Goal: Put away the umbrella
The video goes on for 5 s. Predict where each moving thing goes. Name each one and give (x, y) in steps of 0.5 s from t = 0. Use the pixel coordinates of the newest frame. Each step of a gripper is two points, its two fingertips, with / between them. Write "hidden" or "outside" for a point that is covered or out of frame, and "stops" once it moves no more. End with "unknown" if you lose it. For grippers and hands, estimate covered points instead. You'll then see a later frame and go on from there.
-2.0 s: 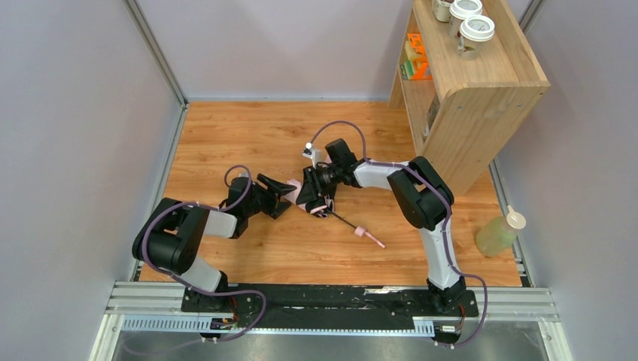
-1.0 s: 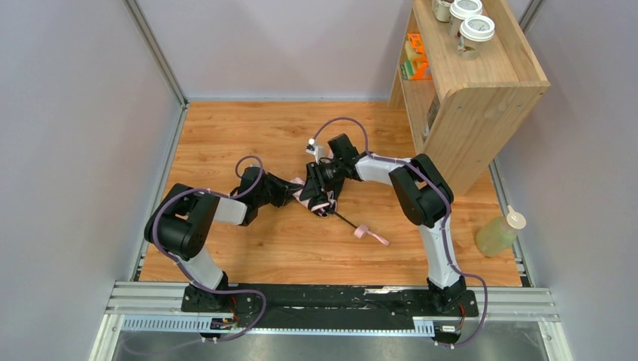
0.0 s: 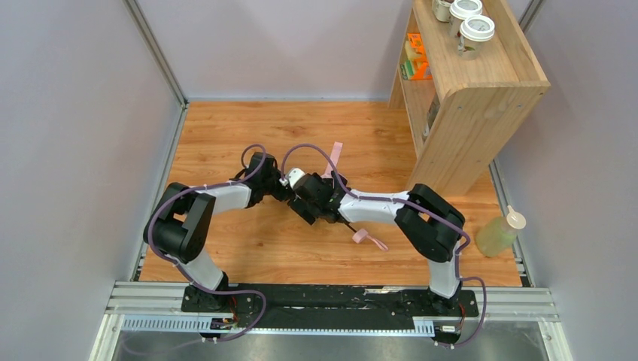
robot's left gripper: (301, 189)/(301, 189) (298, 188)/(298, 187) (277, 202)/(287, 188) (283, 196)/(291, 181) (287, 202)/(296, 185) (292, 193)/(295, 187) (293, 195)/(297, 187) stops
robot's right gripper: (310, 211)/(324, 194) (311, 205)/(316, 199) (301, 209)/(306, 205) (300, 208)/(305, 205) (299, 207)/(304, 205) (298, 206)/(303, 203) (295, 206)/(309, 198) (296, 212)/(311, 190) (294, 202)/(305, 186) (296, 198)/(301, 193) (294, 198)/(299, 195)

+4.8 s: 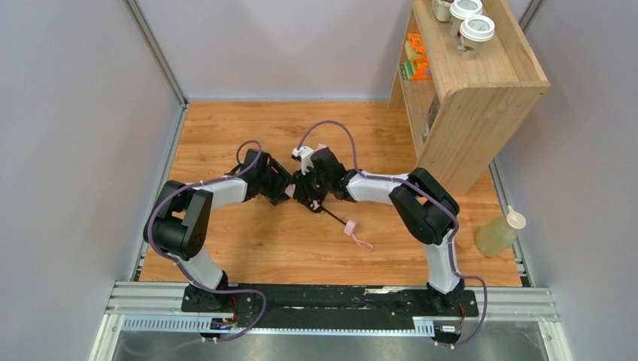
robot's right gripper: (296, 198)/(301, 194) (294, 198)/(298, 196) (292, 200)/(305, 195) (293, 211)/(311, 191) (292, 202)/(306, 185) (296, 200)/(302, 195) (293, 200)/(297, 198) (294, 198)/(297, 198) (299, 198)/(315, 194) (288, 212)/(304, 189) (293, 199)/(303, 187)

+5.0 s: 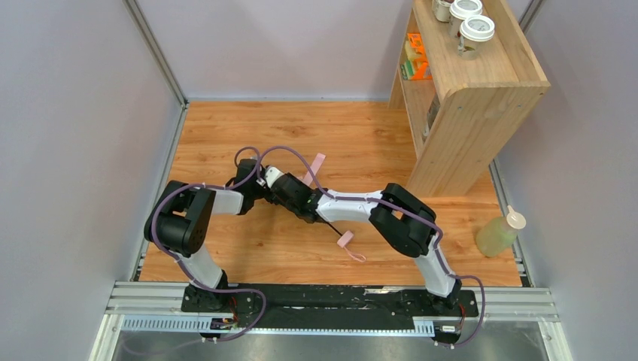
pink folding umbrella: (313, 205) (313, 205) (314, 208) (315, 210) (316, 213) stops
robot's left gripper: (293, 196)/(298, 189) (293, 195)/(298, 189) (289, 199)/(298, 186) (291, 201)/(299, 189) (293, 204)/(300, 193) (295, 202)/(299, 196) (296, 204)/(301, 197) (296, 206)/(301, 198) (295, 205)/(300, 198) (285, 210)/(296, 197) (289, 211)/(297, 201)
robot's right gripper: (295, 198)/(302, 189) (295, 199)/(303, 190) (292, 200)/(300, 194) (292, 200)/(298, 197) (292, 203)/(296, 203) (292, 204)/(298, 204) (292, 213)/(312, 198) (295, 211)/(309, 196) (297, 208)/(303, 202) (294, 210)/(298, 205) (292, 212)/(296, 209)

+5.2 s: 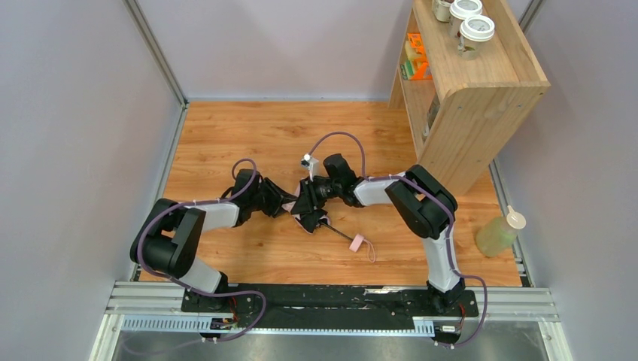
robot's left gripper: (292, 208)/(296, 202) (293, 209)/(297, 202) (291, 212)/(296, 205) (290, 211)/(295, 203) (288, 213)/(295, 203) (290, 211)/(294, 205) (289, 213)/(293, 206) (288, 213)/(293, 206) (288, 211)/(293, 205) (284, 212)/(291, 204) (266, 203)/(275, 192)
robot's right gripper: (292, 212)/(296, 209) (297, 215)/(314, 202) (294, 223)/(309, 206) (296, 218)/(301, 212) (291, 218)/(295, 213) (291, 220)/(302, 211) (290, 224)/(305, 211) (294, 224)/(307, 212) (294, 222)/(301, 215) (291, 223)/(298, 216) (306, 215)/(313, 209)

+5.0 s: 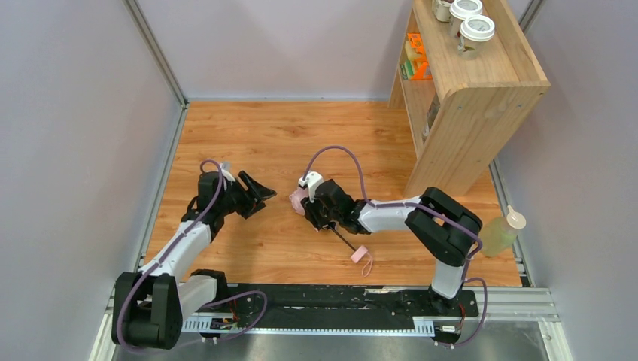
pink folding umbrella: (325, 219) (348, 211) (355, 198) (357, 193) (359, 191) (361, 191) (356, 201) (355, 203) (350, 207) (344, 212) (343, 213)
robot's left gripper: (266, 203)/(275, 192) (291, 199)/(299, 196) (306, 191)/(315, 195) (317, 202)/(320, 204) (315, 210)/(318, 213) (297, 228)/(301, 223) (296, 218)/(301, 205) (297, 227)/(303, 213) (299, 242)/(305, 228) stops
robot's right gripper: (308, 215)/(315, 209) (329, 209)/(336, 205) (330, 193)/(337, 189) (331, 187)/(337, 184) (334, 186)/(339, 183) (338, 186)/(342, 179) (331, 207)/(334, 196) (331, 204)/(334, 191) (326, 208)/(328, 196) (321, 213)/(323, 201) (321, 214)/(324, 202)

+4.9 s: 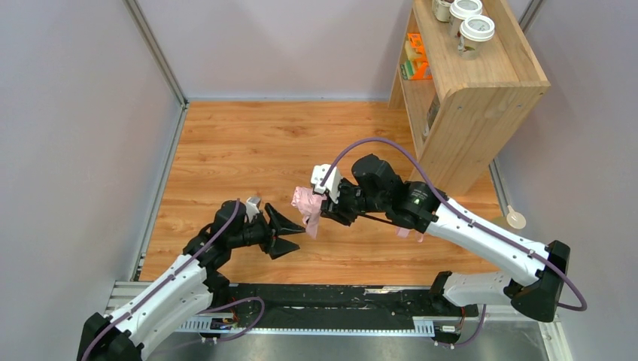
pink folding umbrella: (343, 212) (340, 216) (337, 214) (335, 212) (337, 224) (323, 234) (313, 248) (311, 257) (311, 256) (307, 254) (303, 256)
robot's left gripper: (299, 245)/(304, 229) (301, 237)/(306, 220) (303, 235)/(308, 220) (305, 227)/(305, 227) (294, 190)/(294, 190) (305, 198)/(305, 198) (293, 219)/(293, 219) (293, 231)/(293, 231) (293, 236)/(293, 236) (289, 237)/(289, 237) (288, 244)/(288, 244)
robot's right gripper: (321, 214)/(324, 201) (318, 220)/(320, 207) (316, 215)/(319, 202) (313, 216)/(316, 203) (315, 233)/(317, 220) (300, 244)/(299, 234) (297, 265)/(291, 258) (298, 271)/(293, 265) (300, 269)/(294, 264) (298, 264)/(290, 262) (289, 264)/(284, 264)

